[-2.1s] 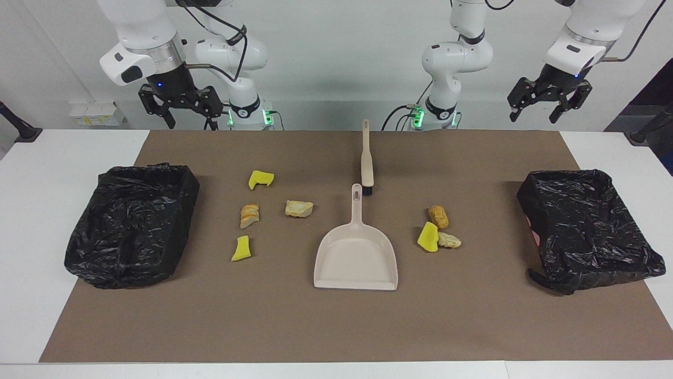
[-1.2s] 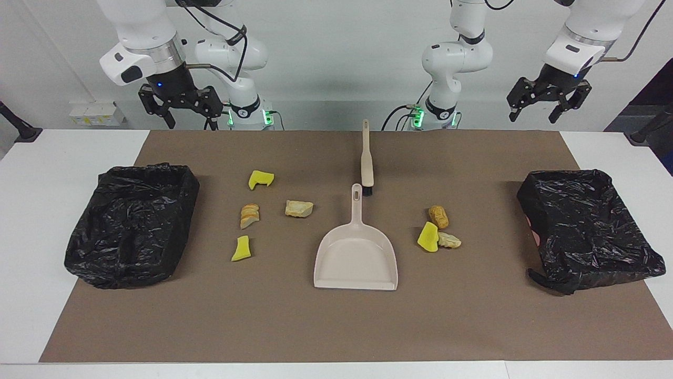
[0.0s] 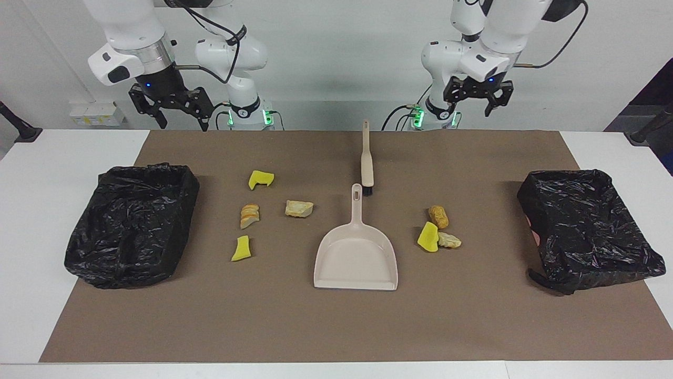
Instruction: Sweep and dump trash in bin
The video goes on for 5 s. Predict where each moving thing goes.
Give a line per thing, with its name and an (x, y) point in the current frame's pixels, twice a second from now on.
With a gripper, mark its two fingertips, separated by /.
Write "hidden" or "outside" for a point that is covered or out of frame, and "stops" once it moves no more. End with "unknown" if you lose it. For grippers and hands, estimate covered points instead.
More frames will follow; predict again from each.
beige hand brush: (366, 161) (366, 161) (366, 161) (366, 161) (365, 159) (369, 155) (387, 149) (405, 143) (436, 159) (468, 175) (499, 192)
robot's left gripper: (453, 112)/(487, 114) (396, 116)/(426, 118) (366, 125)/(392, 127) (350, 133)/(374, 135) (352, 135)/(372, 137) (359, 137)/(366, 138) (373, 129)/(380, 129) (397, 115)/(404, 114) (431, 120)/(439, 119) (469, 144)/(477, 142) (476, 158)/(484, 156)
robot's right gripper: (166, 126)/(204, 129) (162, 126)/(200, 129) (176, 144)/(215, 145) (229, 198)/(266, 200) (286, 214)/(319, 215) (320, 217)/(350, 217) (336, 219)/(364, 220) (346, 217)/(371, 216) (349, 218)/(366, 218) (350, 219)/(360, 219) (348, 220)/(358, 217)

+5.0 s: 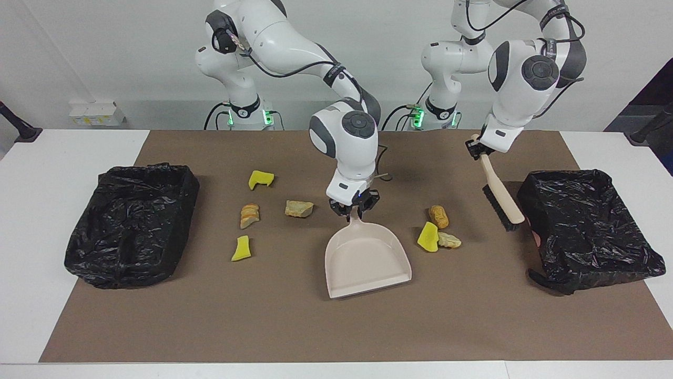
beige dustpan: (365, 254) (365, 247) (360, 241) (358, 229) (356, 223) (356, 220) stops
beige hand brush: (500, 192) (497, 195) (487, 203) (466, 215) (437, 218) (407, 215) (423, 196) (445, 201) (420, 206) (391, 203) (387, 193)
yellow sponge piece: (428, 237) (428, 237) (428, 237) (428, 237) (411, 229) (384, 219) (379, 216) (379, 215) (374, 214) (359, 216) (349, 216)
golden brown bread piece: (439, 216) (439, 216) (439, 216) (439, 216) (430, 216) (421, 214) (419, 214) (418, 214) (404, 214) (376, 213) (366, 213)
pale bread piece: (448, 240) (448, 240) (448, 240) (448, 240) (428, 237) (398, 233) (392, 232) (392, 232) (391, 232) (381, 234) (369, 235)
robot's left gripper: (476, 158)/(484, 156) (476, 161)/(484, 159) (467, 171)/(474, 169) (447, 185)/(454, 183) (422, 190)/(430, 189) (390, 182)/(398, 182) (406, 160)/(414, 159) (426, 171)/(433, 169) (401, 180)/(408, 179) (377, 175)/(385, 175) (376, 164)/(383, 164)
robot's right gripper: (348, 220)/(358, 217) (337, 222)/(345, 216) (326, 228)/(330, 220) (324, 225)/(325, 216) (325, 221)/(325, 213) stops

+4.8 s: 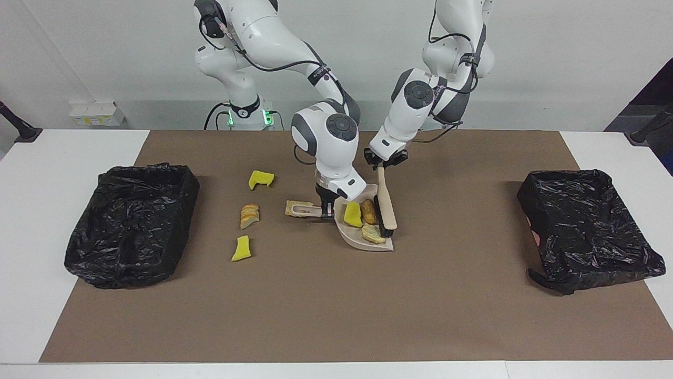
beige dustpan: (357, 216) (347, 219) (316, 216) (254, 214) (188, 212) (150, 208) (113, 205) (102, 201) (93, 196) (88, 188) (139, 204)
beige hand brush: (384, 199) (394, 180) (387, 168) (373, 166) (361, 167) stops
yellow sponge piece: (352, 215) (343, 218) (311, 214) (250, 211) (185, 208) (148, 203) (112, 198) (128, 202) (140, 209) (136, 213) hidden
golden brown bread piece: (369, 212) (359, 215) (331, 211) (271, 209) (207, 207) (170, 205) (134, 202) (147, 211) (162, 219) (162, 219) hidden
pale bread piece: (372, 234) (363, 238) (332, 236) (266, 234) (195, 233) (158, 230) (121, 227) (136, 234) (151, 245) (149, 249) hidden
robot's left gripper: (374, 169)/(381, 169) (382, 151)/(389, 150) (376, 136)/(384, 134) (351, 136)/(359, 136) (349, 143)/(356, 142) (346, 146)/(363, 144) (366, 166)/(391, 161) (400, 178)/(426, 175) (447, 181)/(475, 179) (484, 158)/(515, 158) (502, 116)/(536, 117)
robot's right gripper: (325, 219)/(324, 211) (315, 223)/(314, 214) (281, 218)/(282, 209) (215, 216)/(218, 206) (136, 207)/(142, 197) (72, 189)/(79, 180) (57, 186)/(65, 177) (59, 184)/(68, 175) (51, 169)/(58, 159) (41, 159)/(49, 149) (98, 177)/(107, 170)

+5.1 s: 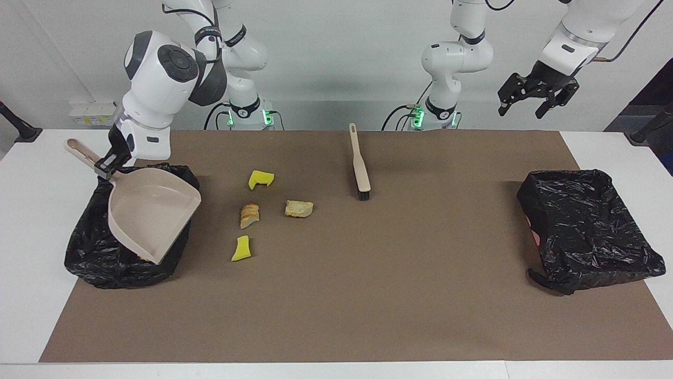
beige dustpan: (147, 206) (226, 238) (290, 264) (349, 257) (364, 258) (376, 257) stops
robot's left gripper: (503, 113)/(538, 115) (505, 112)/(540, 114) (513, 117)/(550, 117) (511, 117)/(548, 117) (510, 117)/(547, 117) (510, 117)/(547, 117) (510, 117)/(547, 117) (510, 117)/(547, 117) (511, 118)/(548, 118) (514, 145)/(552, 146) (442, 193)/(477, 194)
robot's right gripper: (105, 180)/(113, 173) (192, 204)/(203, 199) (271, 224)/(283, 222) (339, 220)/(350, 219) (354, 224)/(365, 223) (366, 222)/(376, 221) (361, 224)/(376, 223) (358, 215)/(382, 213) (349, 181)/(375, 180) (345, 159)/(367, 157) (345, 142)/(364, 140)

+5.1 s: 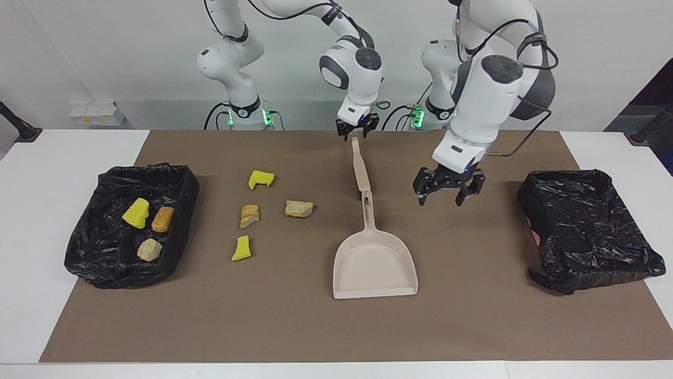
beige dustpan: (374, 259) (374, 259) (374, 259) (374, 259) (374, 259) (379, 256) (399, 232) (403, 186) (403, 184) (386, 191) (384, 194)
beige hand brush: (360, 165) (358, 165) (357, 164) (330, 161) (289, 157) (269, 147) (261, 148) (265, 153) (273, 170) (290, 189) (308, 196)
notched yellow sponge piece: (261, 179) (261, 179) (261, 179) (261, 179) (261, 179) (261, 179) (261, 179) (262, 179) (274, 188) (295, 209) (316, 218)
pale bread chunk: (299, 208) (299, 208) (299, 208) (299, 208) (299, 208) (299, 208) (299, 208) (299, 208) (300, 210) (309, 217) (330, 223)
robot's left gripper: (424, 203)/(458, 203) (379, 214)/(411, 213) (363, 211)/(393, 210) (357, 210)/(386, 210) (359, 210)/(380, 210) (370, 210)/(380, 209) (409, 182)/(419, 184) (428, 139)/(437, 143) (439, 148)/(446, 154) (419, 158)/(425, 164) (417, 162)/(424, 168)
robot's right gripper: (346, 140)/(363, 137) (348, 139)/(362, 137) (352, 138)/(359, 138) (335, 135)/(342, 136) (304, 129)/(311, 132) (294, 119)/(300, 123) (288, 123)/(293, 128) (290, 128)/(295, 132) (294, 141)/(300, 144) (311, 160)/(317, 163) (316, 164)/(323, 165)

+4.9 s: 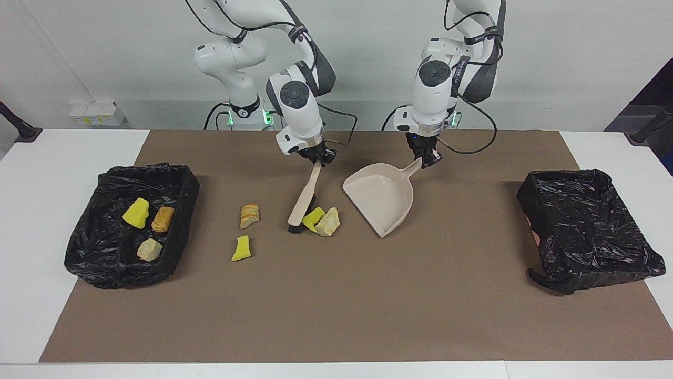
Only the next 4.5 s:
beige hand brush: (306, 197) (318, 192) (341, 174) (356, 164) (353, 173) (339, 198) (336, 216) (345, 202) (347, 190) (300, 206)
notched yellow sponge piece: (313, 218) (332, 216) (356, 209) (368, 208) (366, 206) (360, 204) (360, 200) (370, 196) (382, 187) (379, 190)
pale bread chunk: (328, 222) (341, 224) (352, 225) (354, 223) (355, 223) (357, 223) (358, 221) (366, 212) (380, 203) (377, 206)
robot's right gripper: (316, 164)/(323, 166) (319, 157)/(326, 157) (328, 144)/(335, 142) (340, 134)/(346, 132) (339, 137)/(346, 134) (319, 167)/(327, 164) (314, 190)/(321, 187) (326, 169)/(332, 166) (328, 158)/(335, 155) (289, 167)/(297, 165)

